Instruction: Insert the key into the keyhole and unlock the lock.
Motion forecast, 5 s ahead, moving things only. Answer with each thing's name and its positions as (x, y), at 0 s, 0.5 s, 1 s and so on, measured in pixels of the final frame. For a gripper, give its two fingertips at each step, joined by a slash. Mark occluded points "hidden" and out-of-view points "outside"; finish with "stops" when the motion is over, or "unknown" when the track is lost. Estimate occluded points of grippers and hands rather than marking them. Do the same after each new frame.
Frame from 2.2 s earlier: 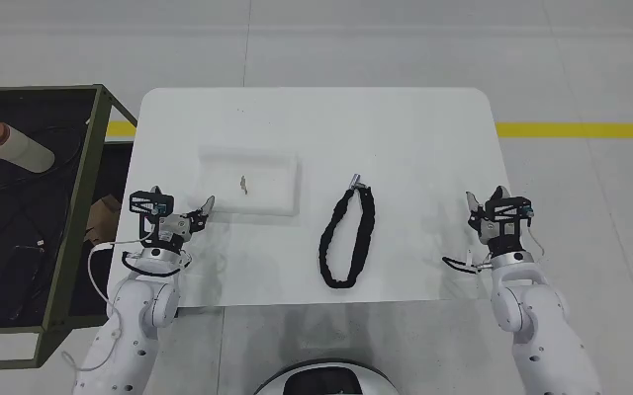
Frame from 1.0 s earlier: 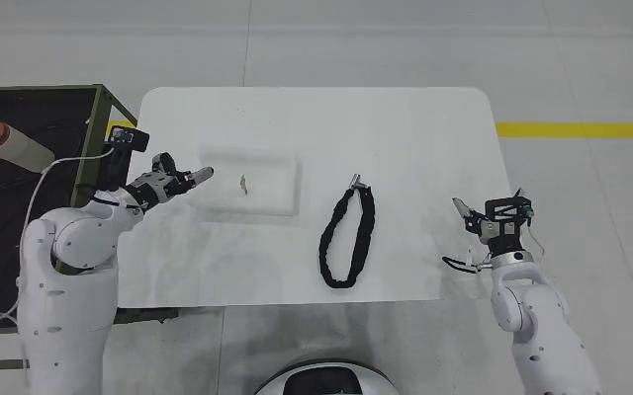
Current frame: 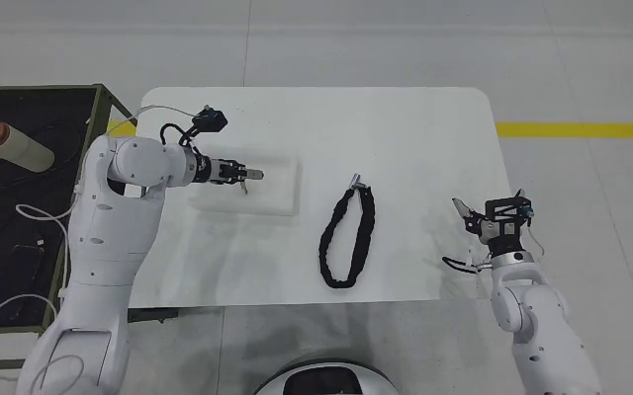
small silver key: (243, 185) (243, 185) (243, 185) (243, 185) (245, 185) (242, 174) (237, 160) stops
robot's left gripper: (221, 171)/(264, 175) (225, 177)/(268, 177) (236, 182)/(260, 183) (240, 182)/(254, 182) (245, 182)/(246, 182) (234, 173)/(235, 173) (235, 153)/(235, 153) stops
robot's right gripper: (454, 200)/(520, 192) (454, 200)/(520, 192) (454, 200)/(520, 192) (454, 200)/(520, 192) (454, 200)/(520, 192) (454, 200)/(520, 192) (454, 200)/(520, 192) (454, 200)/(520, 192) (367, 229)/(414, 195) (333, 237)/(383, 212) (323, 245)/(373, 223)

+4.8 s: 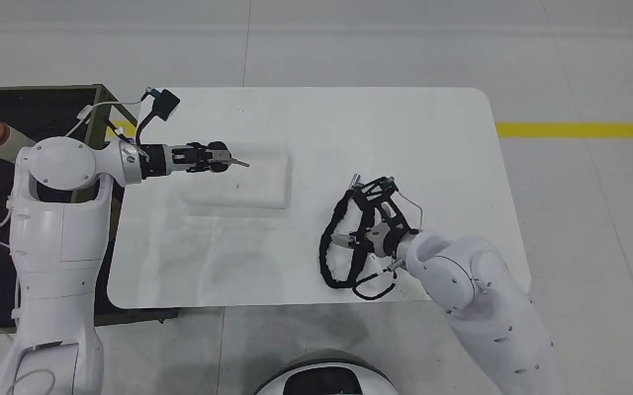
robot's right gripper: (331, 240)/(381, 214) (311, 227)/(366, 221) (309, 211)/(364, 211) (312, 214)/(363, 219) (331, 195)/(360, 195) (329, 199)/(357, 198) (328, 195)/(355, 195) (342, 196)/(346, 196) (345, 196)/(346, 196) (325, 210)/(345, 206) (331, 207)/(337, 206)

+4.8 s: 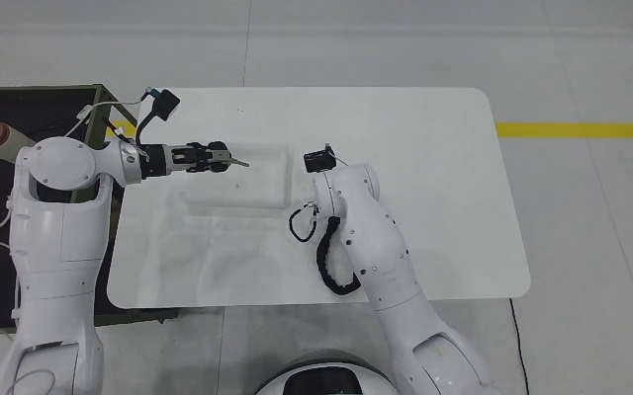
small silver key: (237, 162) (237, 162) (237, 162) (237, 162) (242, 163) (249, 168) (255, 174) (262, 178) stops
black chain lock with silver cylinder: (339, 239) (339, 237) (338, 234) (320, 206) (313, 196) (313, 198) (315, 203) (310, 210) (306, 214) stops
robot's left gripper: (232, 155)/(232, 155) (232, 155)/(232, 155) (232, 155)/(232, 155) (232, 155)/(232, 155) (232, 155)/(232, 155) (240, 159)/(240, 159) (247, 165)/(247, 165) (258, 175)/(258, 175) stops
robot's right gripper: (323, 210)/(344, 205) (330, 201)/(331, 201) (326, 192)/(327, 192) (313, 180)/(314, 180) (312, 168)/(312, 168) (319, 177)/(319, 177) (319, 178)/(319, 178) (306, 193)/(306, 192) stops

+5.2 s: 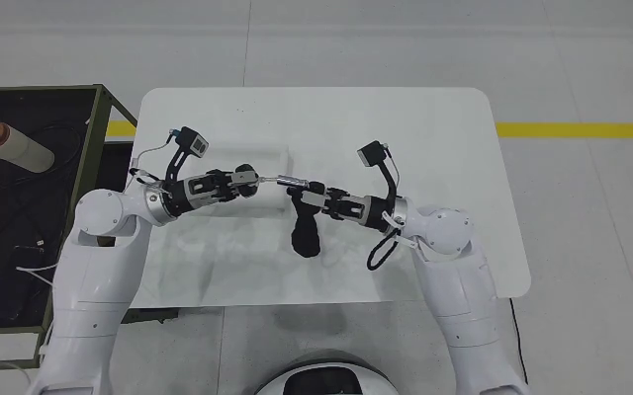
small silver key: (266, 179) (270, 185) (273, 188) (276, 187) (282, 185) (283, 183) (286, 183) (291, 184) (300, 184) (312, 182) (316, 190)
black chain lock with silver cylinder: (306, 215) (306, 217) (306, 218) (306, 216) (308, 214) (309, 214) (310, 214) (315, 214) (319, 214) (324, 216) (326, 221)
robot's left gripper: (258, 175)/(258, 174) (262, 182)/(262, 182) (268, 185)/(267, 185) (268, 186)/(268, 186) (276, 187)/(276, 187) (275, 183)/(275, 183) (279, 182)/(279, 183) (285, 183)/(286, 184) (294, 186)/(294, 186) (245, 154)/(268, 188) (238, 152)/(234, 160)
robot's right gripper: (300, 196)/(301, 196) (302, 197)/(302, 197) (299, 199)/(299, 198) (300, 196)/(300, 196) (312, 191)/(312, 191) (311, 192)/(311, 192) (314, 190)/(314, 190) (320, 188)/(320, 188) (331, 189)/(331, 189) (353, 179)/(353, 179) (341, 185)/(356, 186)

